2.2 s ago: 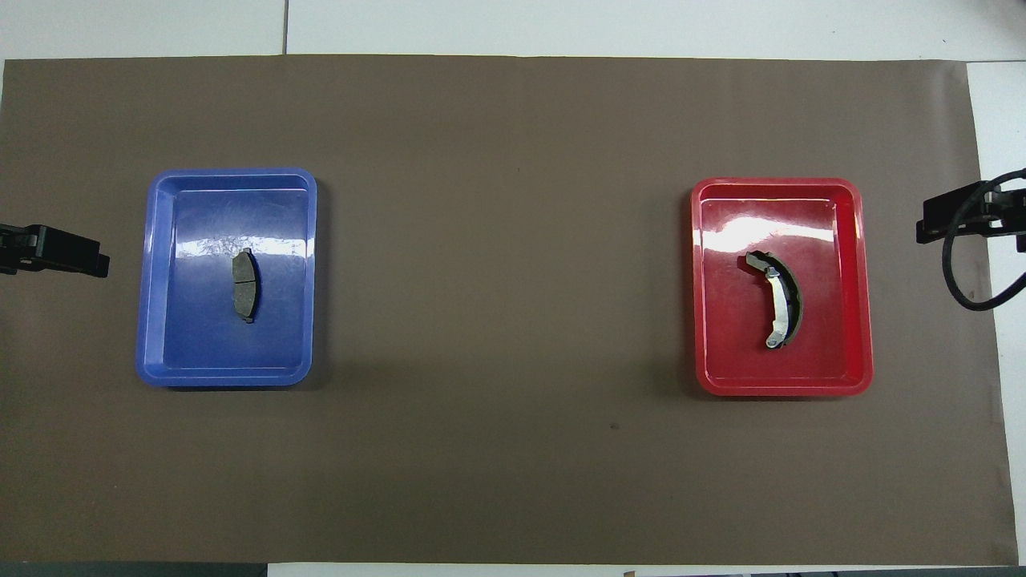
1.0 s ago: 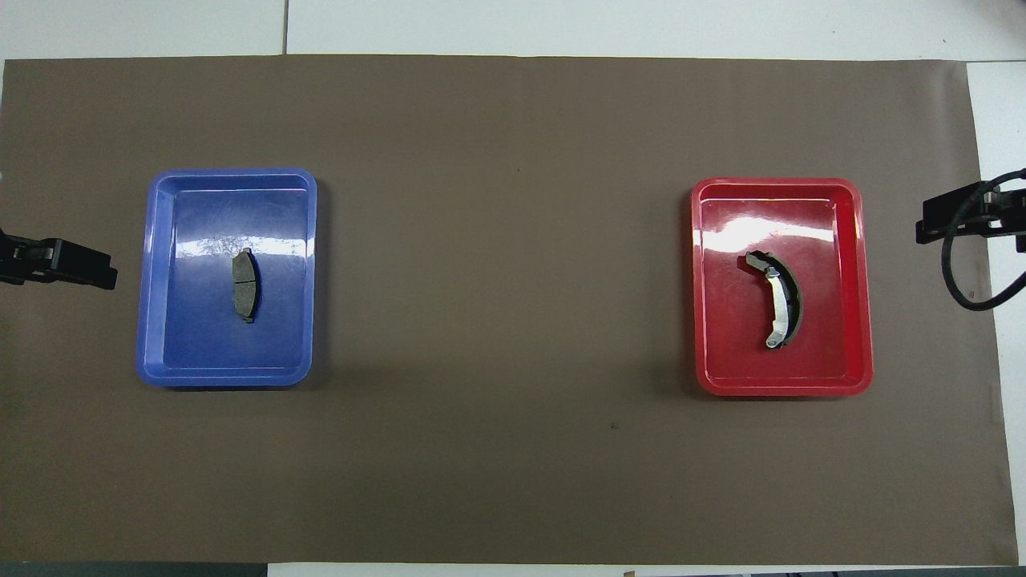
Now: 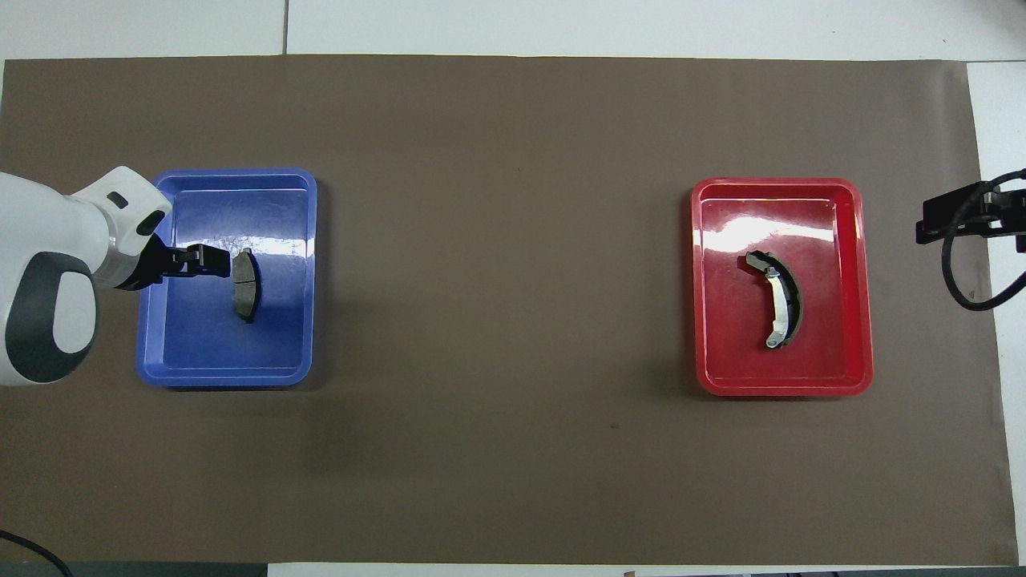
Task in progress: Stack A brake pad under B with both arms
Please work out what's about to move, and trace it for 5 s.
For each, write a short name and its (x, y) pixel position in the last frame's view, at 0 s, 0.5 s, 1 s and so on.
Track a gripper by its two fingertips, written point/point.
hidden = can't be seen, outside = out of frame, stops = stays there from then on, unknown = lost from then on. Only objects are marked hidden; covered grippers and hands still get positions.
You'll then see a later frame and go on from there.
small grey brake pad: (245, 285) (245, 285) (245, 285) (245, 286) (247, 281) (285, 259) (392, 273) (465, 292) (486, 290) stops
robot's left gripper: (218, 265)/(156, 272) (261, 276)/(205, 283) (266, 284)/(212, 291) (263, 286)/(222, 292) (252, 293)/(229, 294) (292, 256)/(267, 255) (406, 278)/(381, 276) (482, 297)/(459, 299) (498, 295)/(475, 296) (505, 280)/(452, 285) (377, 250)/(315, 250)
robot's right gripper: (1021, 239)/(925, 232) (1021, 239)/(925, 232) (1021, 239)/(925, 232) (1018, 241)/(923, 234) (1018, 242)/(923, 234) (1016, 244)/(922, 235) (932, 262)/(858, 260) (840, 287)/(781, 290) (817, 291)/(761, 295) (813, 291)/(760, 297) (806, 298)/(761, 302)

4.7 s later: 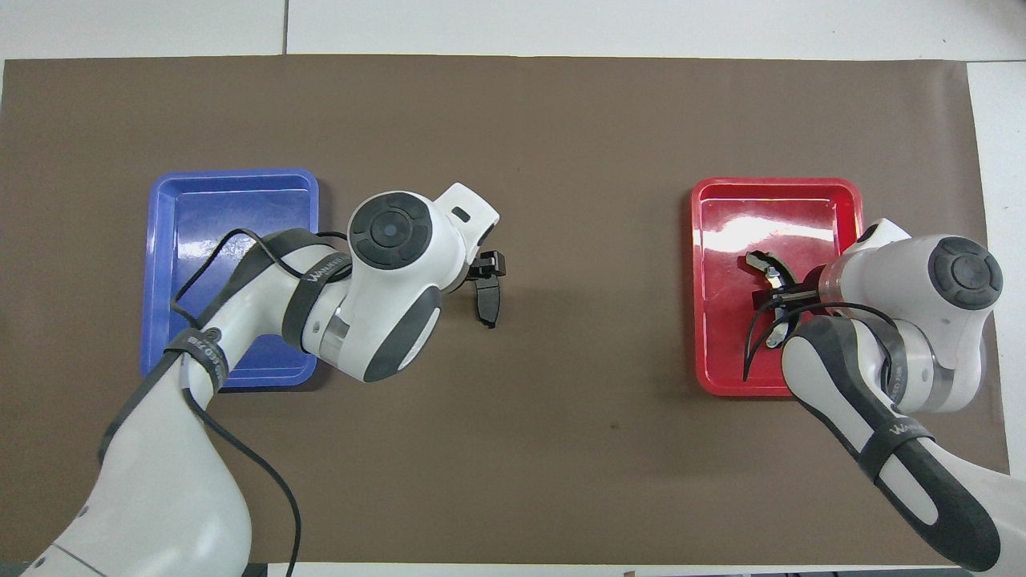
curved brake shoe: (778, 298) (776, 298) (775, 293) (739, 276) (635, 263) (537, 270) (497, 279) stops
robot's left gripper: (482, 266)/(424, 273) (318, 249)/(255, 245) (198, 270)/(127, 267) (135, 270)/(52, 267) (110, 270)/(27, 270) (109, 273)/(25, 274) (98, 259)/(12, 260) stops
robot's right gripper: (811, 293)/(760, 298) (805, 298)/(761, 303) (790, 299)/(765, 302) (783, 275)/(755, 276) (652, 271)/(624, 273) (549, 274)/(522, 274) (520, 281)/(494, 282) (518, 286)/(492, 287) (516, 286)/(491, 287) (521, 286)/(482, 289) (571, 242)/(512, 240)

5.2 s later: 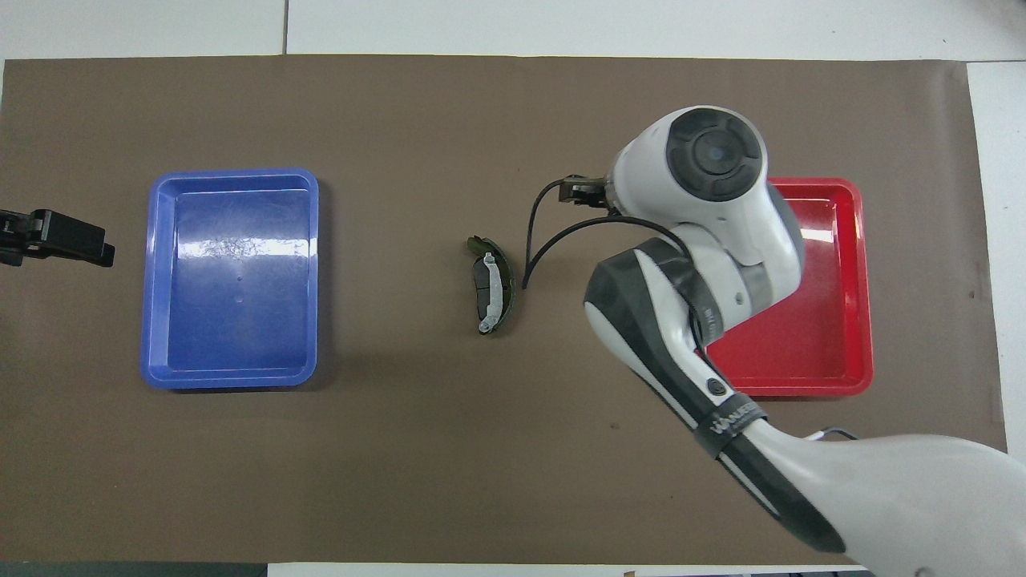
robot's right gripper: (653, 200)/(590, 193) (852, 178)/(775, 171) (977, 244)/(885, 226) (1003, 267)/(908, 251) (1002, 269)/(907, 253) (1009, 282)/(913, 264) outside/(930, 266) (1023, 271)/(923, 257) stops

